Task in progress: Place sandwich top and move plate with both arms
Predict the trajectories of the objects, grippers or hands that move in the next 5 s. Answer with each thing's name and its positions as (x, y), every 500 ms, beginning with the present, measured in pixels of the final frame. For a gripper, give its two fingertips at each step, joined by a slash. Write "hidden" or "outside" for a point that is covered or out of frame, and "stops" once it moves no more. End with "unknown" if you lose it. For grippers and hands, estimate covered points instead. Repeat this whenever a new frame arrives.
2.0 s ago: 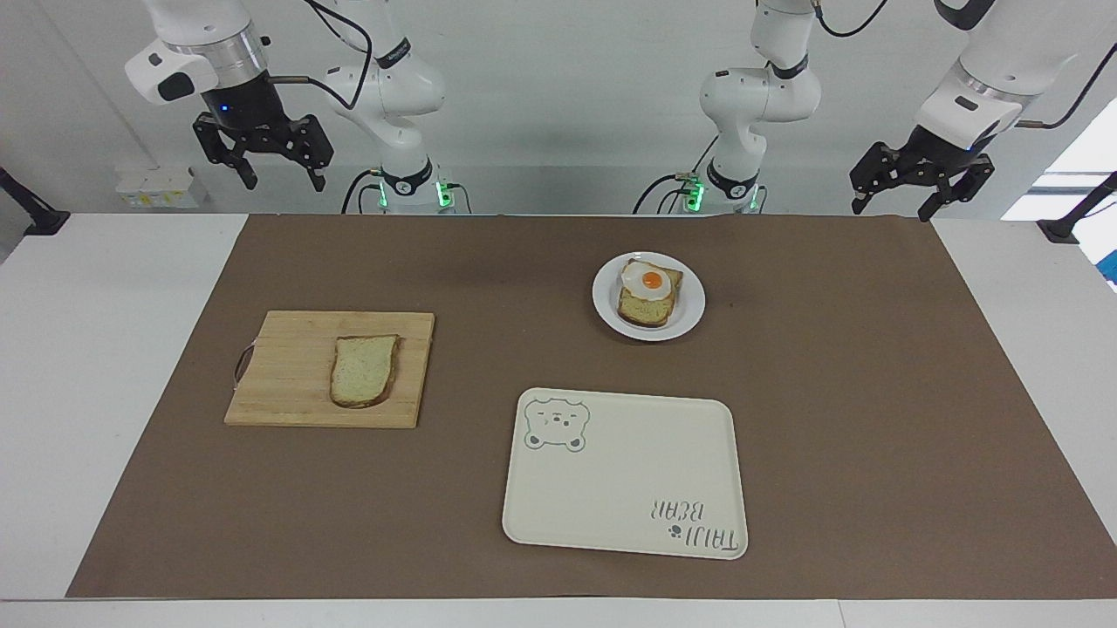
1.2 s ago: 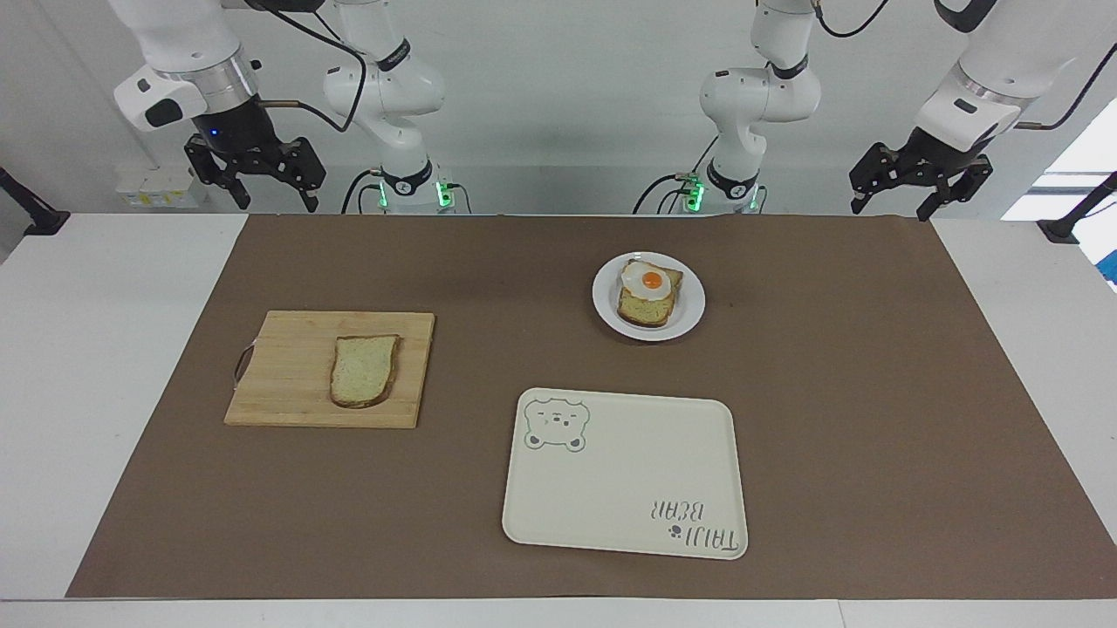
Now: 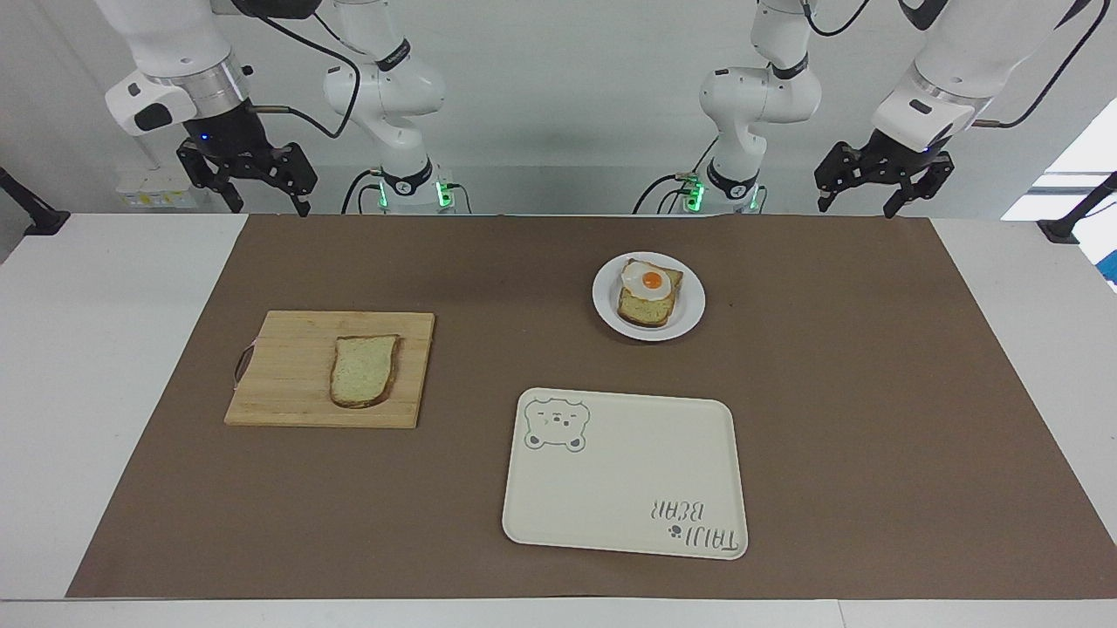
robot's right gripper: (240, 208)/(302, 212) (241, 208)/(303, 212) (248, 251)/(310, 253) (265, 314)/(325, 314) (284, 344)/(340, 341) (307, 363)/(357, 356) (309, 372)/(357, 364) (311, 377)/(359, 369) (323, 381)/(357, 375) (333, 380)/(344, 379) (336, 381)/(339, 381)

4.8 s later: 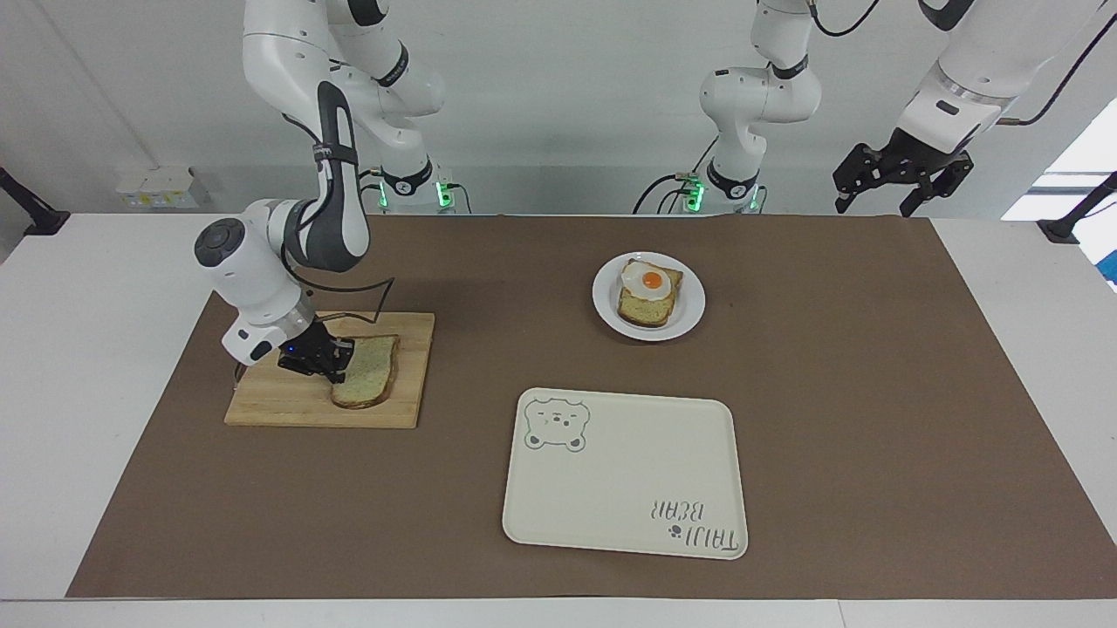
plain bread slice: (363, 370) (362, 362) (377, 346) (428, 327) (505, 309) (580, 282) (635, 265) (660, 277) (660, 286) stops
robot's right gripper: (336, 380)/(340, 379) (334, 379)/(337, 379) (338, 347)/(342, 346) (390, 334)/(393, 333) (479, 312)/(482, 311) (553, 283)/(556, 283) (613, 265)/(616, 264) (643, 277)/(646, 276) (638, 290)/(641, 289) (621, 299)/(643, 293) (558, 334)/(605, 323)

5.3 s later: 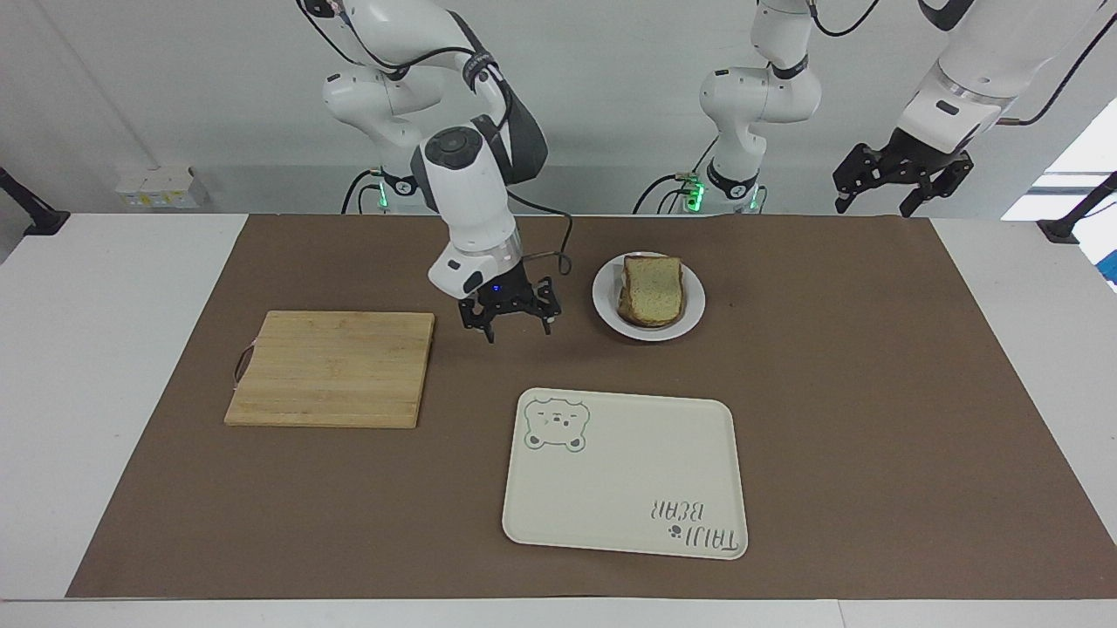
plain bread slice: (653, 288) (653, 288) (653, 288) (653, 288) (653, 288) (653, 288) (653, 288) (653, 288) (656, 289) (661, 289) (680, 315)
round white plate: (648, 297) (648, 297) (648, 297) (648, 297) (648, 297) (648, 297) (648, 297) (648, 297) (652, 298) (657, 300) (676, 326)
bread slice with fried egg: (649, 295) (649, 295) (649, 295) (649, 295) (649, 295) (649, 295) (649, 295) (649, 295) (653, 296) (657, 298) (676, 324)
robot's left gripper: (844, 208)/(904, 211) (844, 208)/(904, 211) (844, 208)/(904, 211) (844, 208)/(904, 211) (830, 202)/(888, 209) (782, 263)/(823, 281) (733, 300)/(764, 323) (686, 296)/(706, 313) (683, 301)/(685, 304) (693, 304)/(695, 306) (714, 324)/(716, 326)
robot's right gripper: (496, 339)/(547, 331) (429, 311)/(485, 308) (365, 264)/(422, 267) (310, 229)/(369, 237) (234, 179)/(297, 185) (243, 194)/(305, 199) stops

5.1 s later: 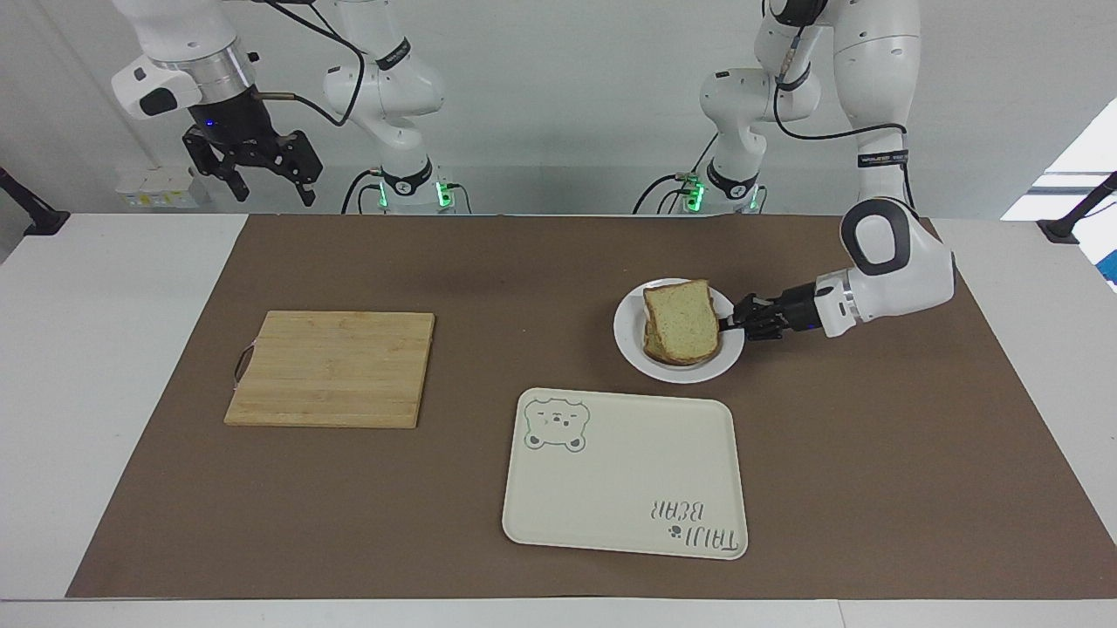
plain bread slice: (682, 319) (691, 363) (687, 406) (672, 438) (642, 442) (626, 447) stops
round white plate: (679, 330) (688, 376) (684, 416) (669, 451) (640, 454) (622, 456) stops
bread slice with fried egg: (679, 328) (688, 372) (684, 414) (669, 447) (640, 451) (623, 453) stops
robot's left gripper: (718, 329)/(720, 331) (731, 371)/(733, 373) (728, 410)/(730, 411) (712, 441)/(715, 442) (682, 444)/(685, 446) (672, 450)/(684, 456) (744, 446)/(783, 459) (839, 393)/(895, 396) (884, 282)/(948, 283) (875, 239)/(936, 242) (875, 238)/(936, 241)

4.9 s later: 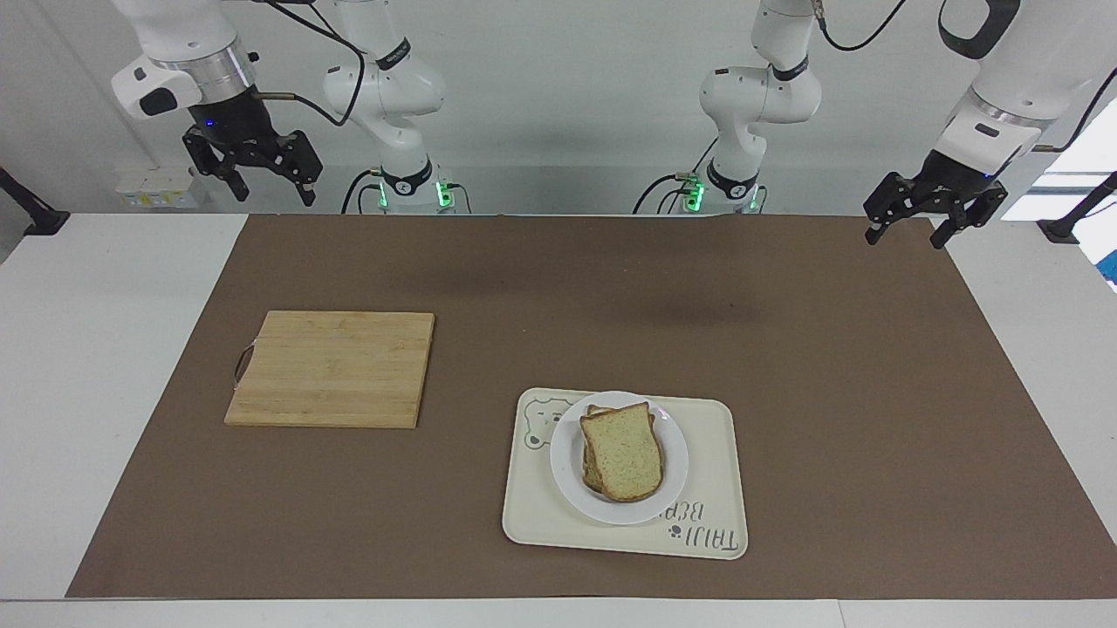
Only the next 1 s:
robot's left gripper: (875, 239)/(936, 242) (880, 225)/(940, 227) (879, 209)/(940, 211)

